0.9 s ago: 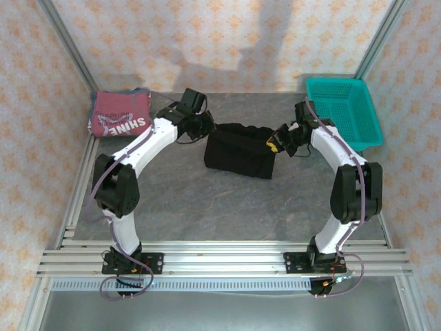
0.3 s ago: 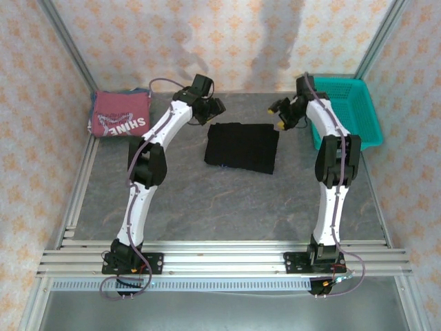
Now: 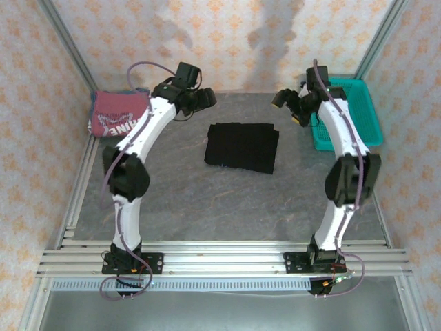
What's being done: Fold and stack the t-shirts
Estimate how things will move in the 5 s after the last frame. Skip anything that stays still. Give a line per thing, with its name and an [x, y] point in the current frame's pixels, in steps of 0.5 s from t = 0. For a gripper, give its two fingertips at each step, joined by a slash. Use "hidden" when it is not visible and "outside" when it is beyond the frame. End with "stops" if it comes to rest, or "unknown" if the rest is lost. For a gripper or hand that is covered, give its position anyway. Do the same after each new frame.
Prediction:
black t-shirt: [243, 147] [243, 147] [243, 147] [239, 146] [235, 144] [219, 132] [185, 104] [154, 93] [145, 91] [131, 88] [120, 91]
left gripper: [214, 103]/[194, 112] [220, 136]/[206, 140] [223, 132]/[209, 135] [220, 130]/[210, 132] [217, 128]/[211, 129] [207, 117]/[203, 117] [186, 91]/[181, 91] [160, 80]/[156, 80] [142, 76]/[138, 76] [125, 72]/[121, 73] [111, 72]/[105, 76]
right gripper: [274, 105]/[294, 120] [271, 156]/[290, 165] [270, 162]/[295, 175] [270, 158]/[293, 172] [270, 154]/[292, 168] [270, 149]/[290, 165] [269, 145]/[289, 161] [267, 142]/[287, 159] [266, 141]/[286, 158] [265, 141]/[284, 158] [262, 141]/[282, 158]

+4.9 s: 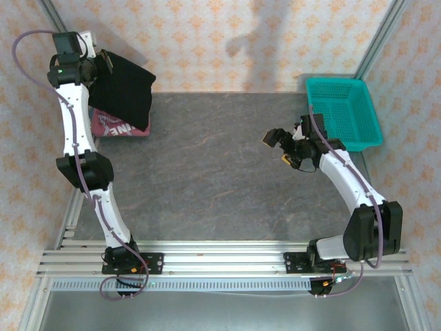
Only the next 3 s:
black t-shirt: [121, 89] [117, 98] [115, 104] stops
left gripper: [112, 72]/[107, 74] [109, 72]/[95, 83] [113, 78]/[92, 92] [128, 90]/[104, 101] [150, 163]/[111, 172] [162, 156]/[127, 159] [159, 154]/[124, 159]
right gripper: [264, 141]/[283, 159] [255, 137]/[275, 153] [258, 138]/[280, 152] [280, 145]/[304, 158] [299, 172]/[327, 179] [299, 162]/[336, 174] [301, 157]/[335, 168]

